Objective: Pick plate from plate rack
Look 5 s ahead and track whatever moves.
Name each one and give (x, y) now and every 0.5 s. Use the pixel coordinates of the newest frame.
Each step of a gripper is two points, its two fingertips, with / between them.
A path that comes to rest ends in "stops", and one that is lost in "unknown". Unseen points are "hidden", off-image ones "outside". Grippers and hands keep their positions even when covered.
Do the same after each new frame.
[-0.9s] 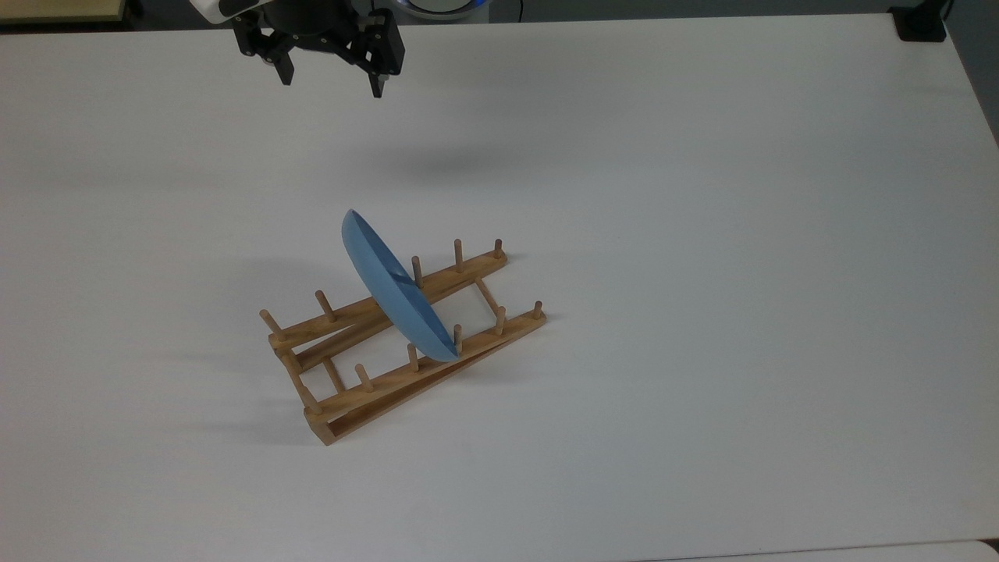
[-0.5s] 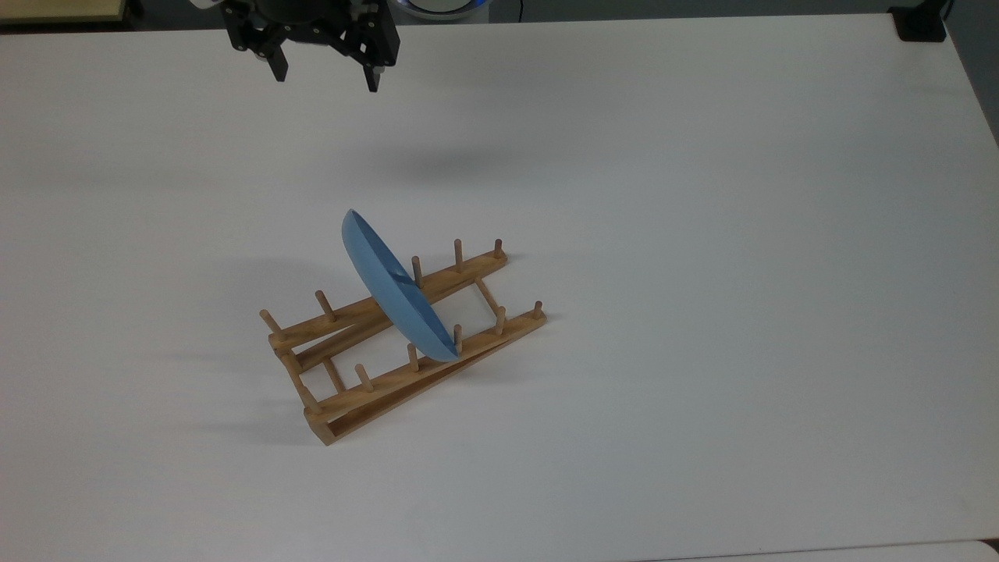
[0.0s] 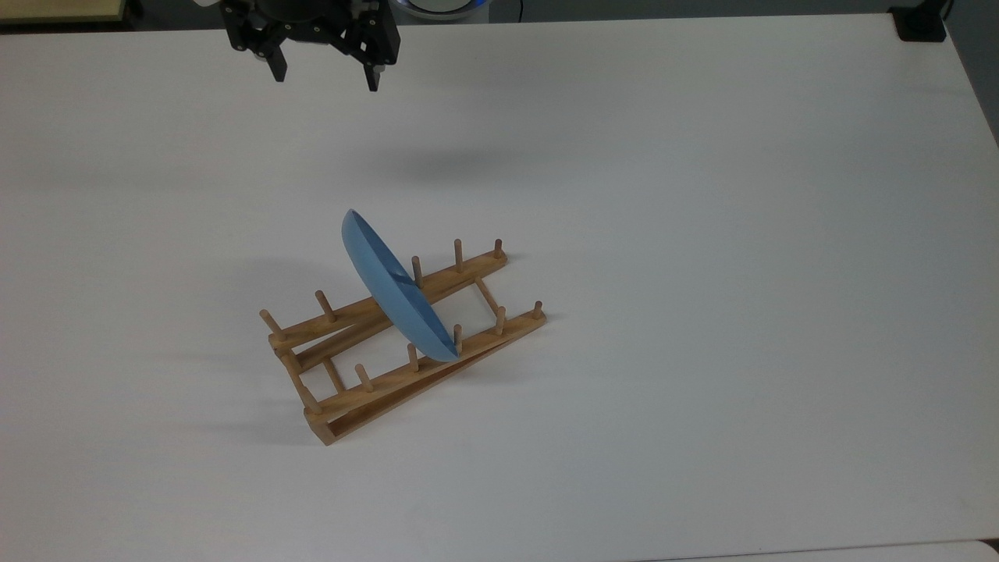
blue plate: (400, 287) (400, 287) (400, 287) (400, 287) (401, 298) (395, 297) (392, 265) (365, 160) (350, 120) (342, 155) (325, 182)
wooden plate rack: (403, 339) (403, 339) (403, 339) (403, 339) (412, 361) stops
gripper: (287, 76)/(372, 85) (337, 130)/(426, 136) (349, 238)/(418, 242) (350, 264)/(386, 265) (349, 265)/(356, 265) (336, 260)/(343, 261) (298, 211)/(307, 212) (254, 112)/(261, 113) (277, 100)/(282, 99) (271, 152)/(276, 152) (249, 171)/(285, 168)

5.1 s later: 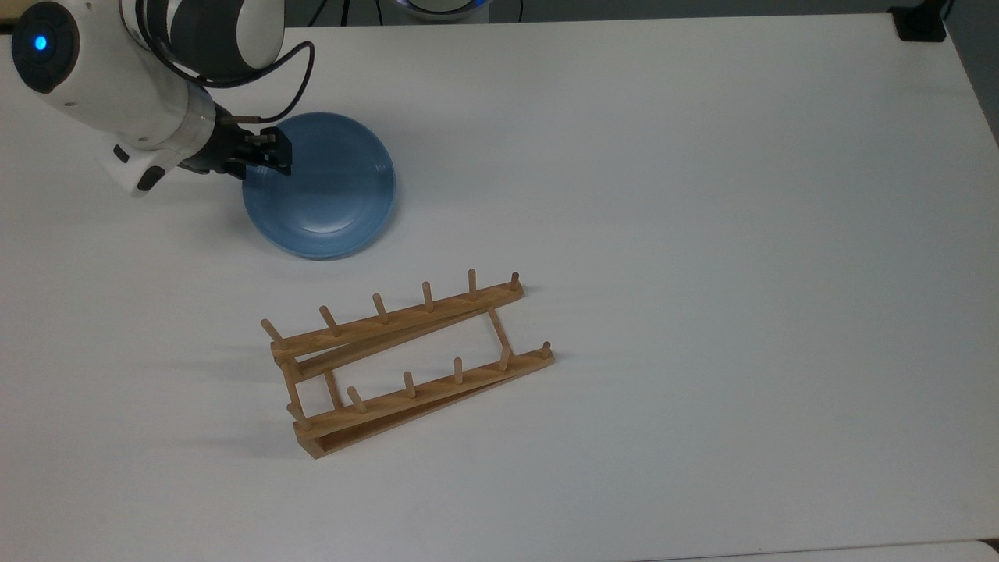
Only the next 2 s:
gripper: (249, 171)/(288, 167) (238, 166)/(292, 162) (247, 95)/(323, 101) (287, 49)/(373, 56) (291, 42)/(377, 50)

